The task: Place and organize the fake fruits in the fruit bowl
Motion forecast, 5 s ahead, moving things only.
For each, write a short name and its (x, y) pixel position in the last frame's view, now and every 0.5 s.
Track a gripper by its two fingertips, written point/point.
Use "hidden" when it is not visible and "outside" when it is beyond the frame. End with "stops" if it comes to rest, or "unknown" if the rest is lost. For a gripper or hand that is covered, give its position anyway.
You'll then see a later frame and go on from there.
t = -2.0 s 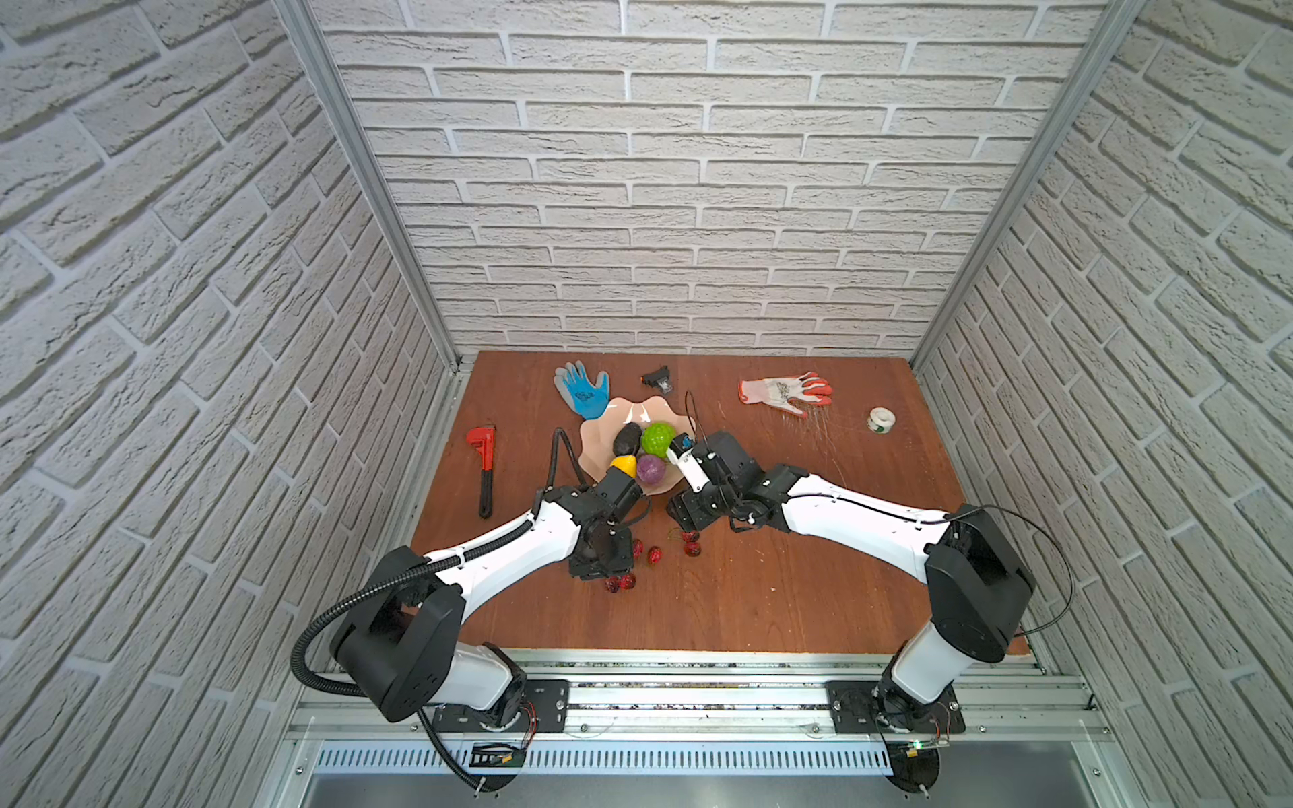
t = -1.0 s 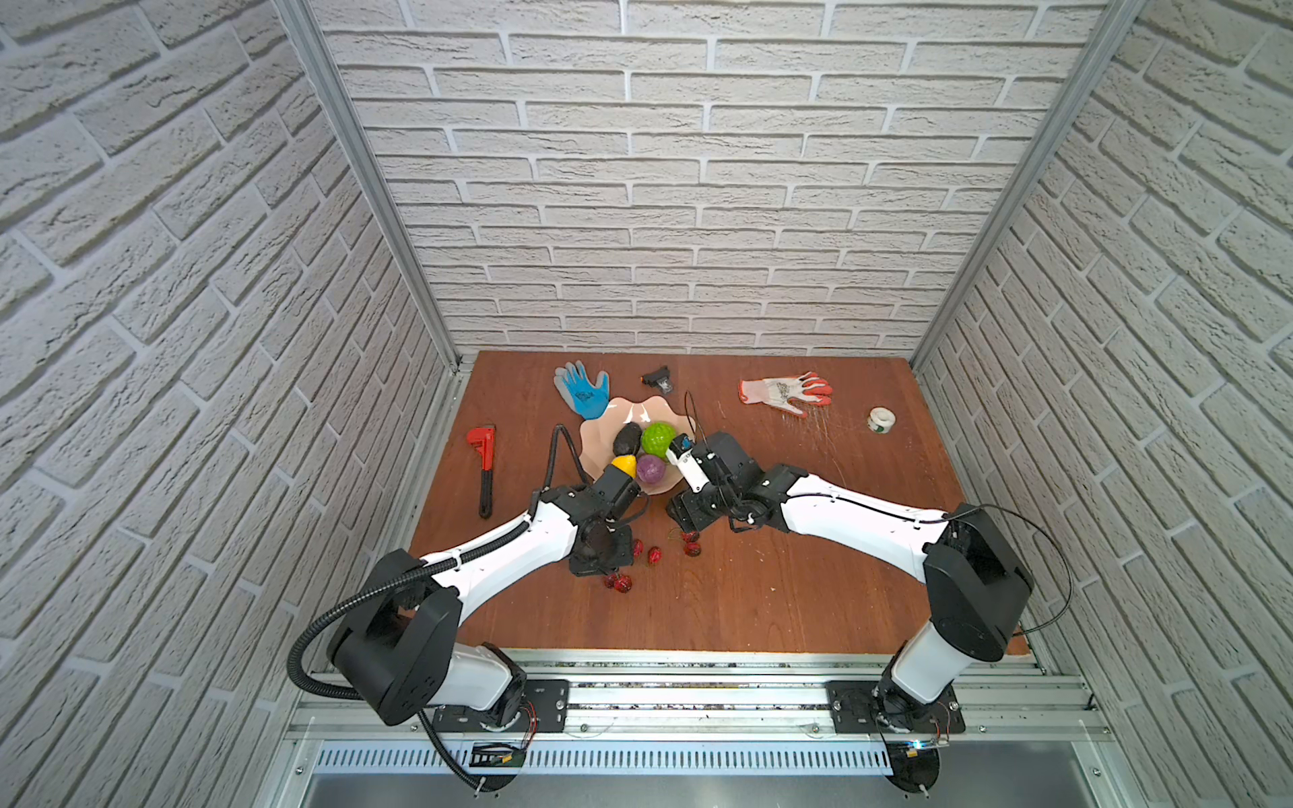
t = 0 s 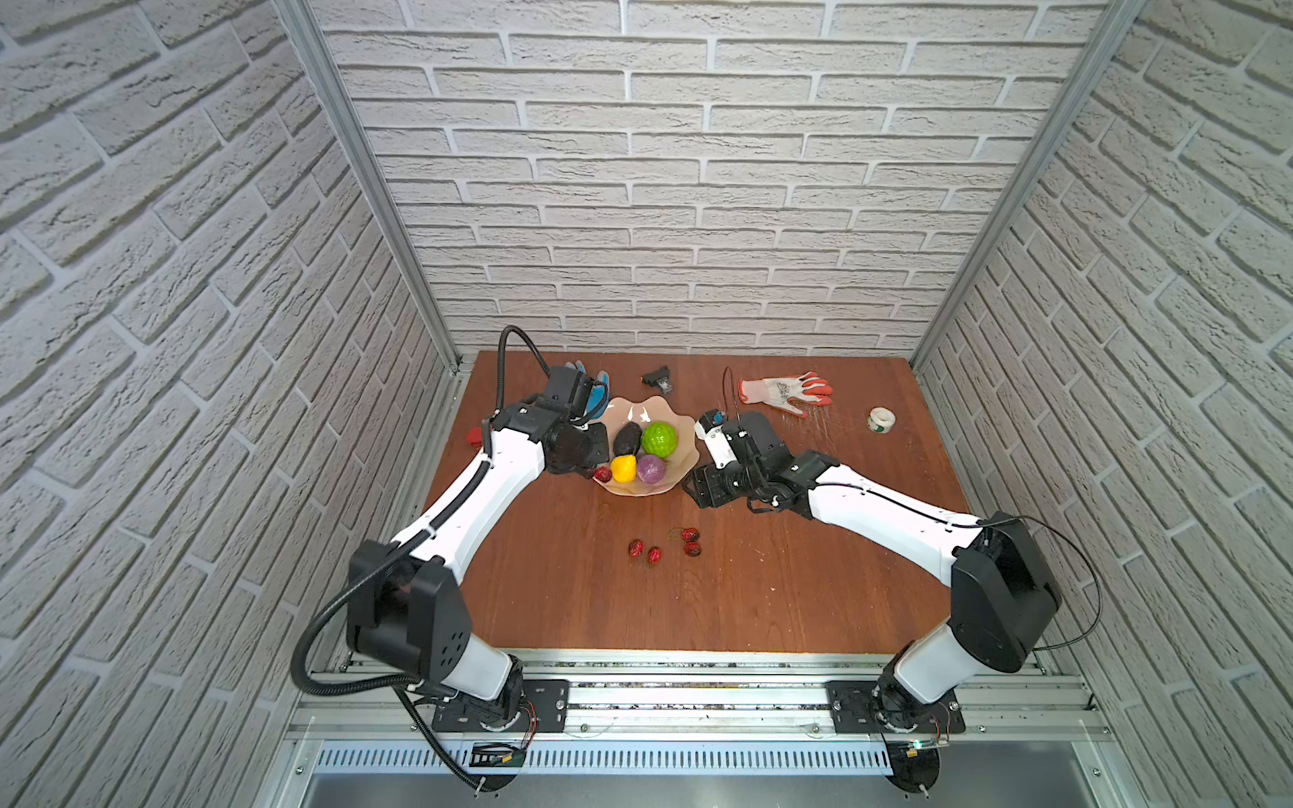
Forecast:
red cherry pair: (600, 473) (603, 445) stops
red cherry pair: (691, 541) (691, 541) (691, 541) (691, 541) (691, 541) hidden hidden hidden hidden (673, 533) (655, 487)
left gripper: (594, 471)/(602, 465) (595, 442)/(603, 437) (597, 442)/(606, 436) (598, 450)/(610, 440) (596, 448)/(610, 438) (594, 477)/(602, 463) (578, 484)/(584, 470) (576, 485)/(582, 471) (574, 486)/(580, 471) (572, 487)/(578, 473) (569, 498)/(574, 483)
right gripper: (687, 489)/(699, 505) (678, 477)/(690, 493) (674, 473)/(686, 489) (681, 479)/(693, 495) (685, 503)/(699, 519) (657, 545)/(677, 558) (655, 553)/(675, 563) (660, 550)/(675, 558) (663, 540)/(674, 547) (663, 530)/(673, 537) (656, 482)/(665, 489)

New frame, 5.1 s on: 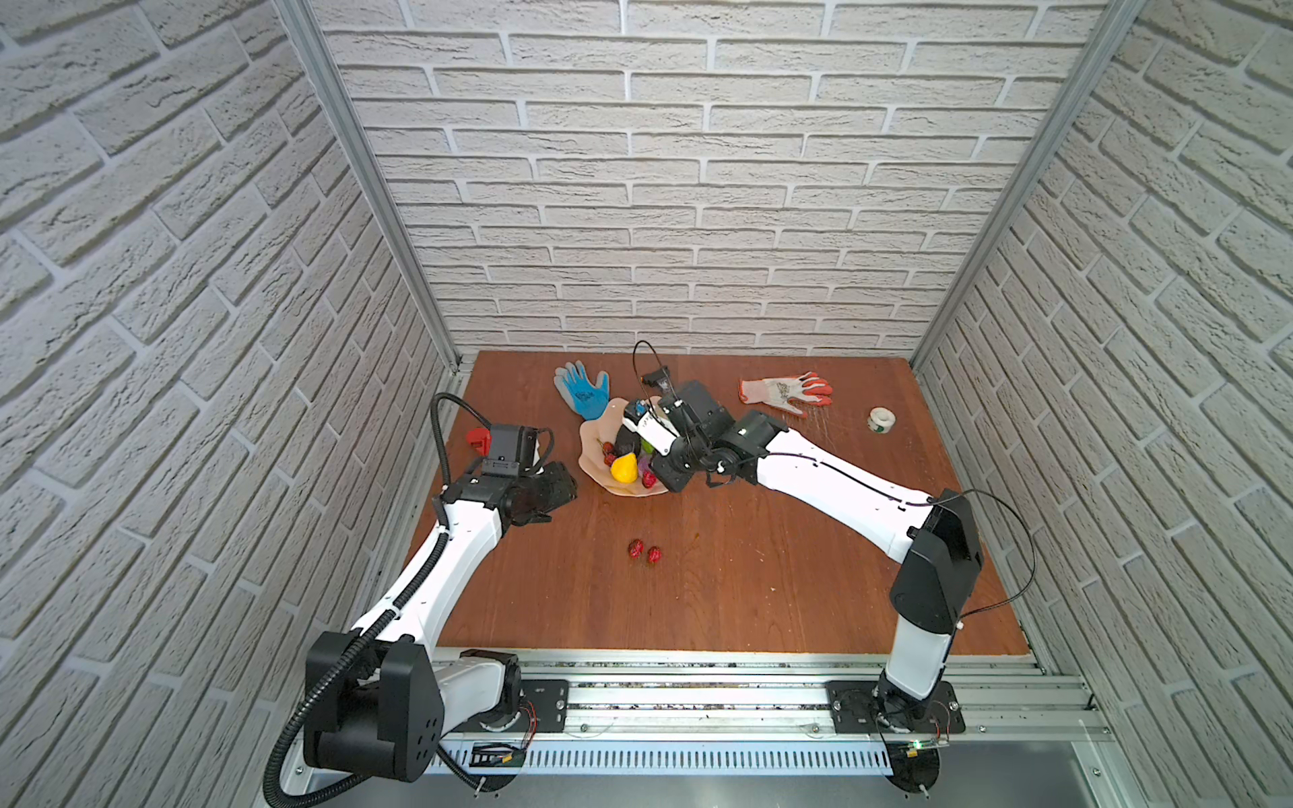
red cherry pair: (651, 477) (614, 454) hidden hidden hidden hidden hidden (610, 454) hidden hidden (610, 454)
left gripper: (568, 501)/(574, 485) (564, 505)/(570, 489) (562, 505)/(568, 489) (560, 505)/(566, 489) (560, 505)/(566, 489) (560, 505)/(566, 489) (567, 509)/(574, 491) (591, 523)/(601, 506) (632, 548)/(645, 532) (640, 552)/(656, 540) (637, 561)/(653, 549)
right gripper: (655, 471)/(663, 479) (618, 448)/(626, 457) (606, 448)/(614, 457) (603, 450)/(612, 458) (600, 454)/(612, 465) (598, 450)/(612, 465) (606, 454)/(621, 468) (632, 465)/(647, 480) (680, 482)/(694, 501) (701, 488)/(713, 508) (699, 494)/(713, 514)

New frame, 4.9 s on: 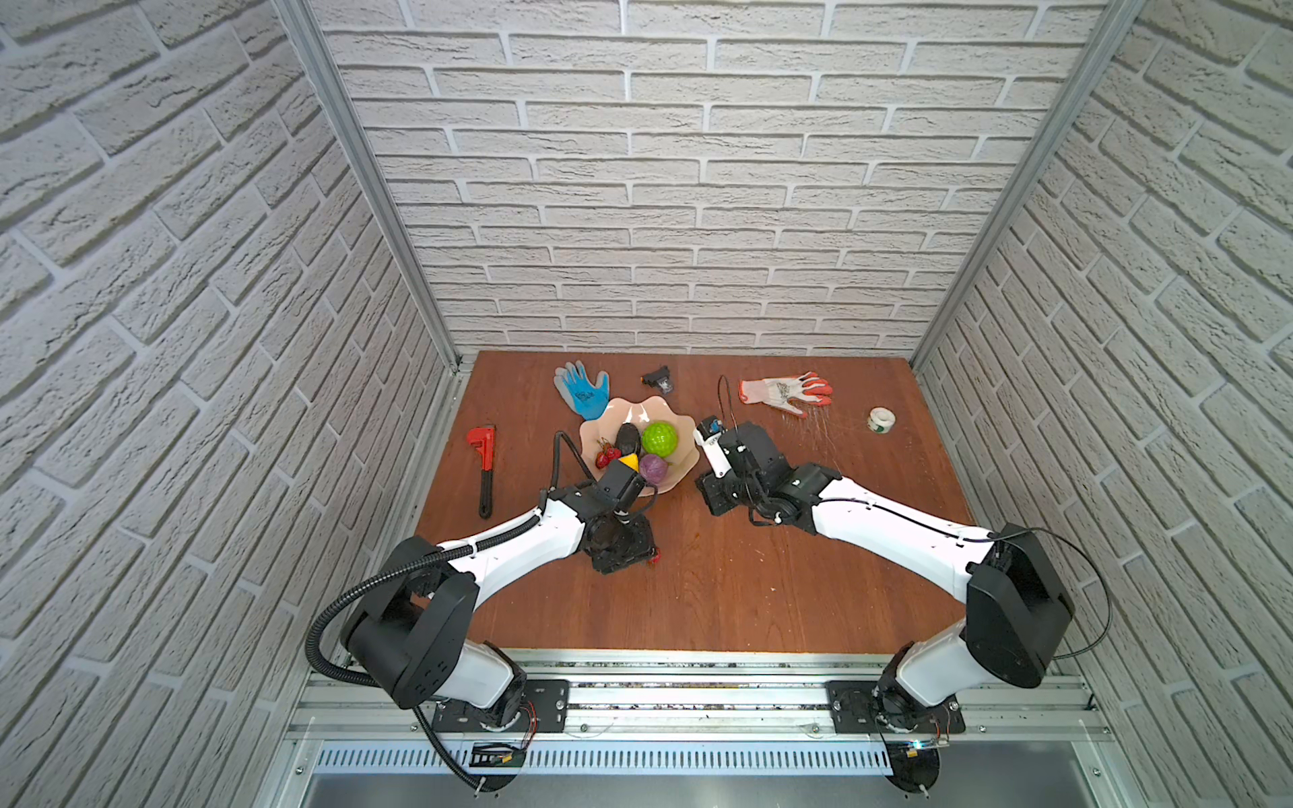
red cherry pair: (644, 551) (644, 551) (646, 551) (646, 551) (646, 551) (646, 551) (648, 551) (652, 551) (650, 541) (638, 516) (611, 455)
left gripper: (636, 562)/(653, 549) (638, 560)/(653, 548) (642, 560)/(651, 551) (641, 558)/(649, 550) (632, 550)/(641, 541) (634, 563)/(649, 549) (640, 573)/(656, 559) (645, 569)/(657, 560) (643, 555)/(651, 549) (628, 530)/(636, 524) (603, 469)/(610, 463)

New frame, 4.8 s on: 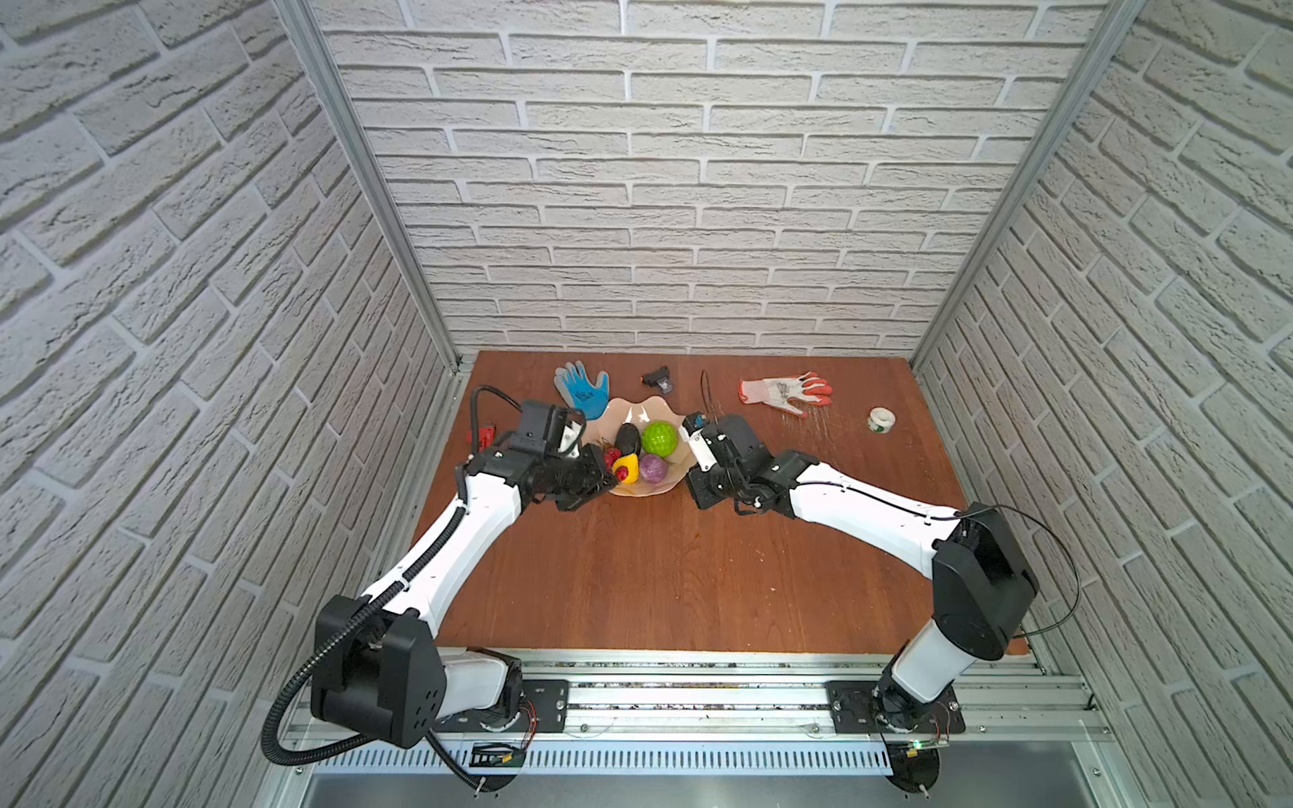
red cherry pair: (612, 469) (611, 435) (610, 423) (609, 428) stops
left gripper: (604, 485)/(612, 479) (601, 445)/(607, 439) (602, 430)/(608, 425) (599, 436)/(608, 427) (596, 439)/(607, 428) (593, 433)/(604, 419) (574, 472)/(576, 450) (550, 507)/(550, 484) (542, 508)/(542, 484) stops
right gripper: (687, 487)/(701, 507) (687, 488)/(701, 509) (688, 492)/(702, 512) (689, 494)/(703, 515) (691, 495)/(705, 515) (699, 490)/(713, 511) (730, 469)/(743, 493) (800, 471)/(806, 494) (815, 482)/(817, 505) stops

